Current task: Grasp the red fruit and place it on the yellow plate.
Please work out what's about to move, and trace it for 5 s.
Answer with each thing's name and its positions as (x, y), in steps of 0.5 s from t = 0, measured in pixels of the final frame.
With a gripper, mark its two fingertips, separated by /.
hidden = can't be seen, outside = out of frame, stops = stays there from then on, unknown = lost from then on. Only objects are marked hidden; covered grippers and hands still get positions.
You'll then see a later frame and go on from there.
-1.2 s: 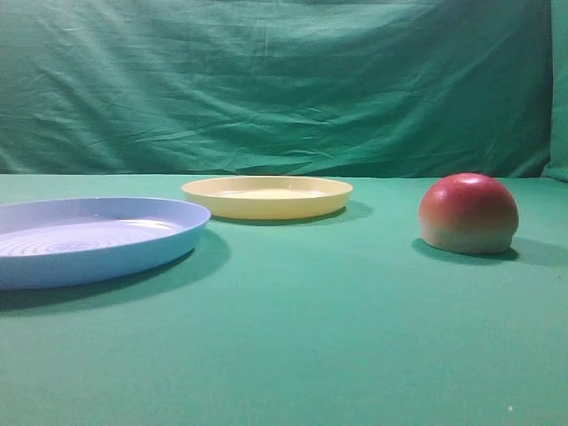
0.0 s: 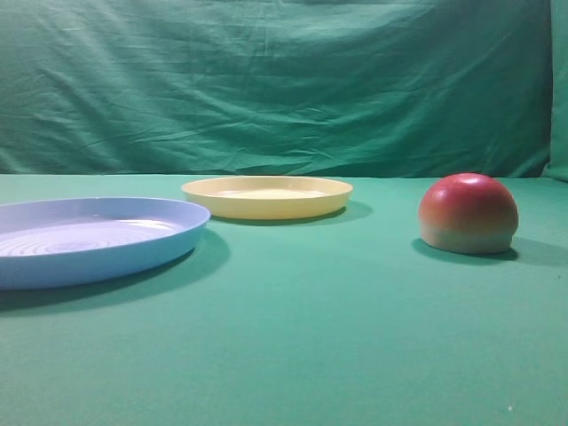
red fruit: (469, 214) (469, 214) (469, 214) (469, 214) (469, 214) (464, 209) (442, 187) (379, 165) (264, 144) (254, 179) (254, 179)
black robot gripper: outside outside outside outside outside (422, 154)/(491, 156) (412, 171)/(464, 167) (356, 169)/(396, 163) (242, 143)/(276, 140) (225, 153)/(289, 140) outside

